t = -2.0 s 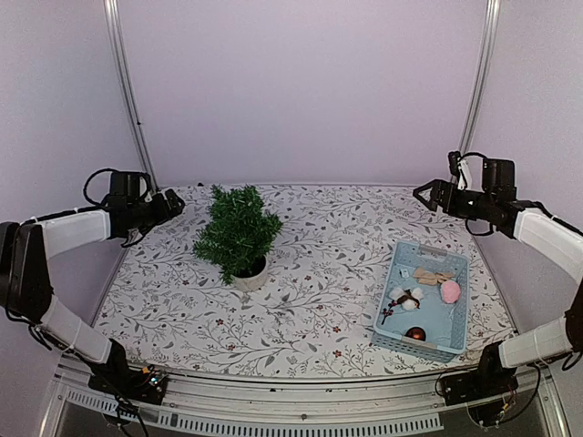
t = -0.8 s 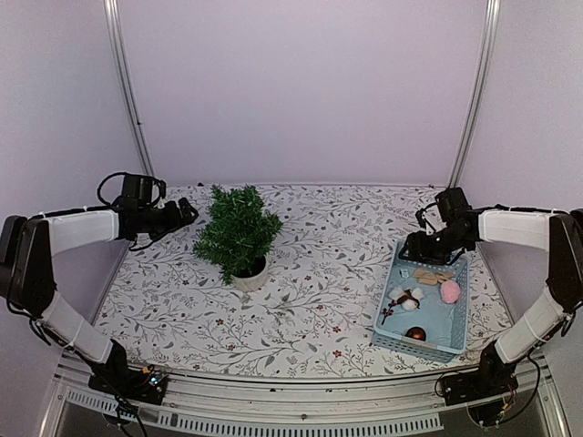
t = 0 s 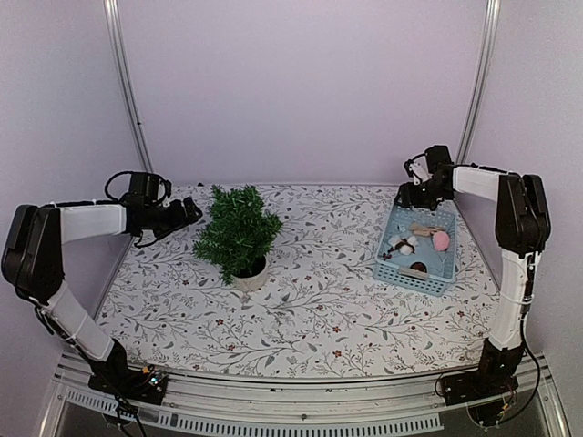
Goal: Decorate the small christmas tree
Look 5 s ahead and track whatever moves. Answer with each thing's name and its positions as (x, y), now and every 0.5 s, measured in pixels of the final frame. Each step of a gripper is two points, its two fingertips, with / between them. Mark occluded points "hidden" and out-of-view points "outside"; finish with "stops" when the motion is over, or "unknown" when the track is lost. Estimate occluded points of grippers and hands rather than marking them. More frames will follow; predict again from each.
thin wire string lights: (421, 249) (421, 249) (421, 249) (421, 249) (421, 249) (420, 250) (417, 250) (415, 250) (409, 243) (401, 232) (393, 220)
robot's right gripper: (394, 202)/(409, 202) (408, 207)/(423, 207) (396, 249)/(409, 247) (355, 227)/(370, 224) (344, 264)/(359, 258) (349, 262)/(362, 256) (361, 262)/(372, 256) (359, 258)/(359, 258) (360, 217)/(360, 217) (364, 198)/(364, 198) (369, 183)/(369, 183)

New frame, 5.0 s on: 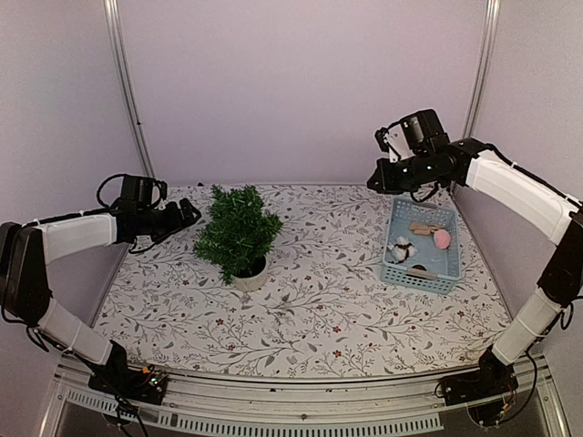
thin wire string lights: (394, 222) (388, 177) (393, 150) (379, 147) (358, 149) (338, 150) (331, 152) (325, 154) (320, 157) stops
robot's left gripper: (176, 229)/(201, 215) (175, 226)/(200, 212) (169, 208)/(194, 195) (185, 162)/(211, 166) (286, 191)/(306, 233) (341, 221)/(348, 265) (345, 221)/(351, 261) (352, 217)/(356, 255) (375, 224)/(376, 263) (367, 223)/(367, 261) (372, 247)/(372, 248)
robot's right gripper: (369, 185)/(369, 185) (381, 140)/(381, 140) (385, 89)/(385, 89) (367, 67)/(367, 67) (338, 79)/(338, 79) (329, 96)/(329, 96) (321, 101)/(321, 101) (319, 101)/(319, 101) (312, 104)/(312, 104) stops

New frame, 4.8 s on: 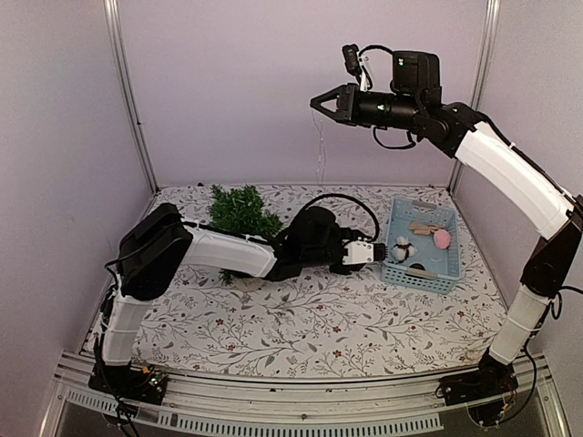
thin wire string lights: (321, 159) (315, 160) (337, 181) (350, 225) (339, 215) (327, 201) (318, 192) (311, 190) (312, 200) (313, 213) (310, 220)
robot's left gripper: (369, 238)/(369, 257) (373, 249)/(373, 249) (365, 236)/(365, 236) (347, 230)/(347, 231) (326, 202)/(326, 202) (320, 171)/(321, 172) (319, 167)/(319, 168) (309, 159)/(309, 159) (245, 147)/(260, 163) (279, 208)/(287, 243) (281, 198)/(289, 233)
robot's right gripper: (311, 104)/(311, 104) (310, 107)/(310, 107) (334, 142)/(334, 142) (348, 190)/(352, 192) (346, 201)/(362, 207) (357, 213)/(363, 202) (336, 209)/(339, 188) (321, 209)/(321, 209) (332, 215)/(332, 215) (335, 236)/(335, 236) (335, 245)/(335, 245)

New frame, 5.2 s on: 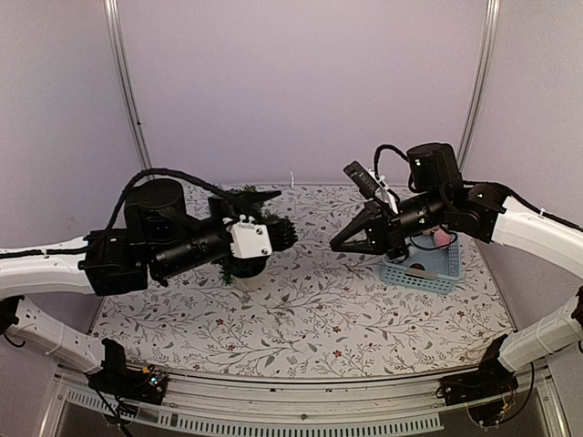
thin wire string lights: (308, 223) (301, 229) (301, 185) (286, 165) (274, 154) (261, 150) stops
robot's left gripper: (279, 194)/(287, 229) (289, 205)/(292, 219) (263, 189)/(263, 190) (241, 173)/(241, 173) (220, 154)/(220, 154) (201, 149)/(201, 149) (204, 150)/(204, 150) (206, 149)/(206, 149) (208, 150)/(208, 150) stops
robot's right gripper: (332, 248)/(332, 248) (328, 255)/(328, 255) (309, 189)/(309, 189) (283, 200)/(290, 182) (289, 212)/(296, 194) (285, 233)/(291, 214) (316, 235)/(324, 211) (300, 236)/(304, 216) (290, 253)/(292, 227) (286, 216)/(288, 195) (267, 223)/(268, 207)

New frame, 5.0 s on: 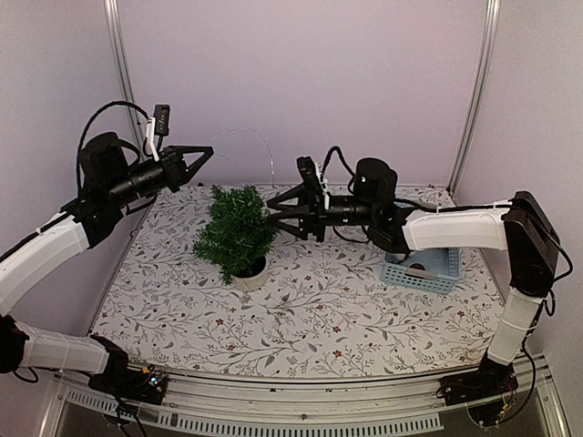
thin wire string lights: (262, 151) (261, 153) (257, 164) (254, 189) (251, 203) (251, 211) (251, 219) stops
robot's left gripper: (211, 150)/(211, 150) (208, 154)/(208, 154) (198, 173)/(198, 173) (203, 191)/(203, 191) (206, 205)/(206, 205) (214, 218)/(214, 218) (221, 222)/(221, 222) (224, 229)/(224, 229) (218, 219)/(221, 218) (202, 213)/(212, 209) (179, 198)/(193, 192)
robot's right gripper: (267, 221)/(267, 206) (269, 203)/(269, 203) (284, 202)/(284, 202) (278, 208)/(278, 208) (276, 215)/(276, 215) (275, 223)/(275, 223) (268, 228)/(268, 228) (268, 238)/(268, 238) (268, 232)/(271, 237) (282, 215)/(288, 225) (328, 212)/(335, 219)

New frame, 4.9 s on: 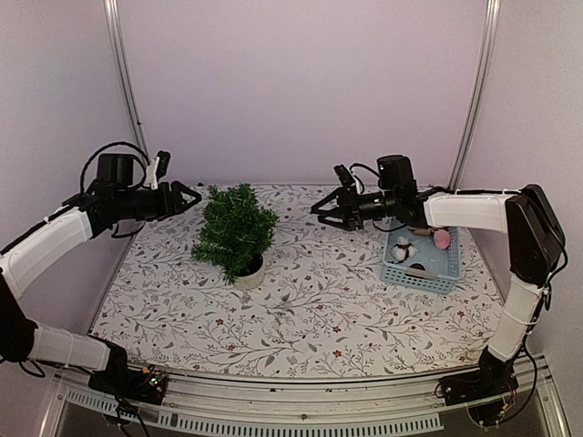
thin wire string lights: (252, 223) (252, 223) (252, 223) (252, 223) (252, 223) (252, 223) (252, 223) (252, 223) (269, 223) (277, 236) (287, 242)
robot's left gripper: (186, 203)/(200, 198) (172, 185)/(186, 182) (174, 180)/(187, 178) (174, 177)/(187, 176) (175, 180)/(188, 179) (177, 182)/(189, 181) (174, 178)/(186, 177) (174, 180)/(187, 179) (179, 177)/(193, 180) (215, 173)/(225, 190) (277, 201)/(280, 228)
robot's right gripper: (313, 210)/(319, 219) (342, 220)/(352, 217) (324, 254)/(330, 240) (318, 270)/(321, 258) (313, 265)/(315, 256) (322, 265)/(325, 256) (313, 255)/(316, 242) (316, 262)/(316, 262) (320, 232)/(320, 232) (311, 272)/(311, 272) (296, 298)/(296, 298)

